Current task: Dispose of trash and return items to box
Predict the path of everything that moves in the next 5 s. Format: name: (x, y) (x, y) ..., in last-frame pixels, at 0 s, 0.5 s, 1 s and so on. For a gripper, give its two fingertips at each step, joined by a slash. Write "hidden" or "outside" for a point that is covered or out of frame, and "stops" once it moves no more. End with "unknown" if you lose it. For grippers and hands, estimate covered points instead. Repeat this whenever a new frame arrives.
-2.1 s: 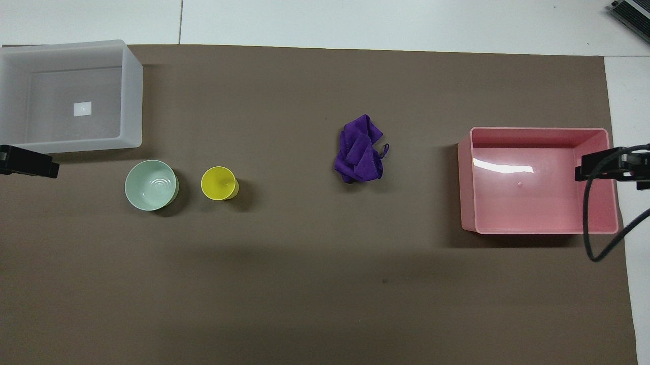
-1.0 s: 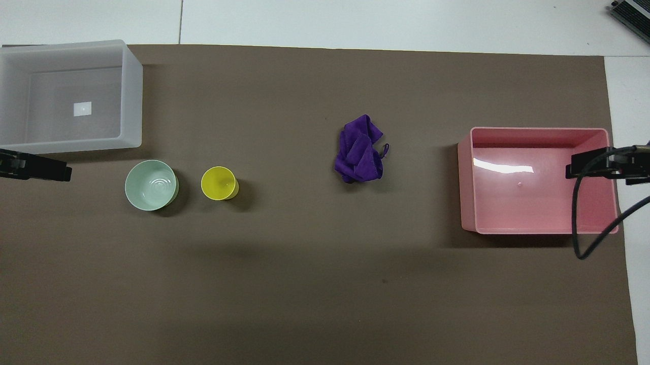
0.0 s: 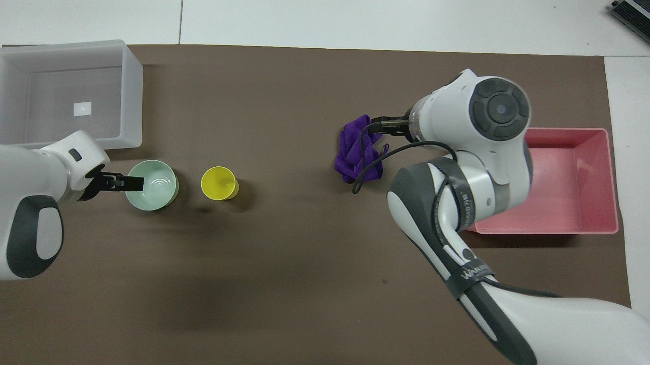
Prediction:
pale green bowl: (152, 186) (156, 183) (161, 180) (123, 163) (79, 112) (79, 85) (92, 89) (99, 99) stops
purple cloth: (361, 150) (361, 150) (361, 150) (362, 153) (365, 159) (420, 160) (502, 157) (539, 165) (522, 176) (516, 180) (515, 180)
robot's left gripper: (135, 182)/(94, 179) (155, 177)/(117, 174) (141, 175)/(135, 174) (97, 162)/(96, 162) (48, 115)/(47, 115) (51, 79)/(50, 79) (66, 92)/(65, 92) (78, 97)/(60, 98) (75, 101)/(31, 98) (160, 136)/(119, 126) (204, 175)/(168, 161)
robot's right gripper: (421, 130)/(381, 128) (374, 135)/(339, 138) (374, 140)/(341, 144) (363, 145)/(354, 146) (365, 147)/(363, 147) (414, 143)/(411, 143) (513, 137)/(510, 137) (549, 153)/(545, 152) (522, 163)/(519, 163) (527, 167)/(507, 164) (550, 160)/(507, 155)

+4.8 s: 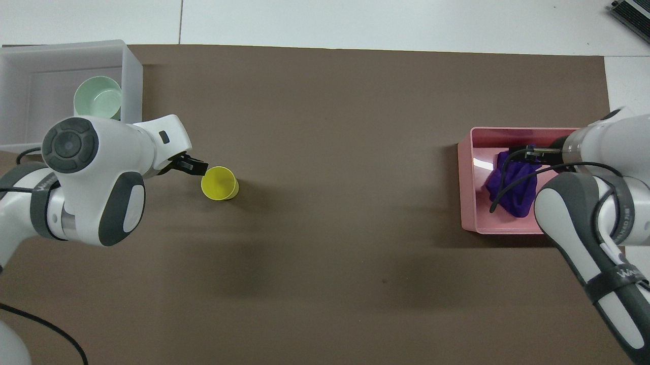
yellow cup: (219, 184) (219, 184) (214, 178) (172, 140) (110, 103) (82, 86) (95, 89) (95, 95) stops
robot's left gripper: (197, 164)/(160, 151) (208, 178)/(183, 170) (198, 173)/(196, 172) (152, 138)/(150, 138) (67, 94)/(66, 94) (46, 84)/(45, 84) (69, 89)/(68, 89) (78, 92)/(61, 93) (95, 108)/(51, 100) (116, 156)/(67, 147) (75, 156)/(19, 148)
robot's right gripper: (552, 161)/(511, 157) (551, 162)/(504, 157) (622, 175)/(570, 166) outside/(603, 175) outside/(595, 174) outside/(594, 172) (649, 179)/(592, 174) (649, 180)/(591, 174) (645, 183)/(588, 175) stops

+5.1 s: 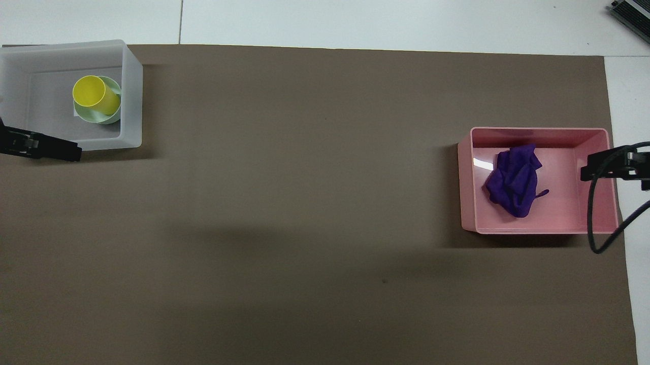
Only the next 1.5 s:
robot's left gripper: (70, 155)/(14, 147) (57, 165)/outside (50, 167)/outside (48, 167)/outside

